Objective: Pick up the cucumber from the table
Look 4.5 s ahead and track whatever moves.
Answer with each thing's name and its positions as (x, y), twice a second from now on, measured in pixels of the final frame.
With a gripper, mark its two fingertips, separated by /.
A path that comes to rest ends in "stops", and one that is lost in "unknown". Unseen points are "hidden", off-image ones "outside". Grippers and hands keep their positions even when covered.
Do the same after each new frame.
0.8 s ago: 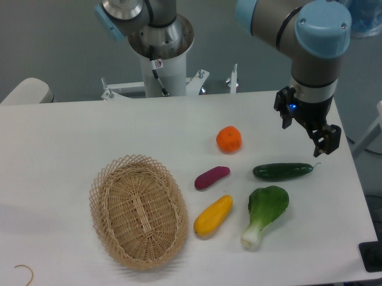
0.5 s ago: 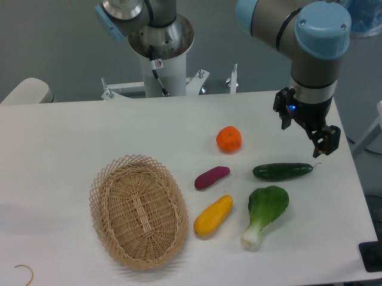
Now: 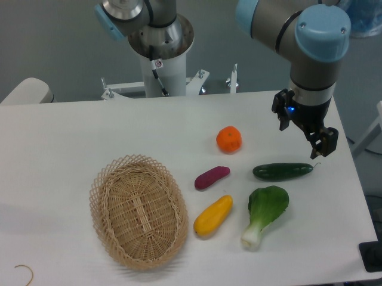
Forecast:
dark green cucumber: (283, 172) (283, 172) (283, 172) (283, 172) (283, 172) (283, 172) (283, 172) (283, 163) (283, 154) (283, 147)
gripper: (313, 155)/(284, 130) (307, 165)/(280, 139) (310, 179)/(295, 149) (308, 175)/(295, 147) (296, 174)/(282, 148) (294, 181)/(280, 156) (289, 179)/(279, 160) (291, 175)/(288, 169) (310, 156)/(306, 149) (283, 151)/(277, 144)

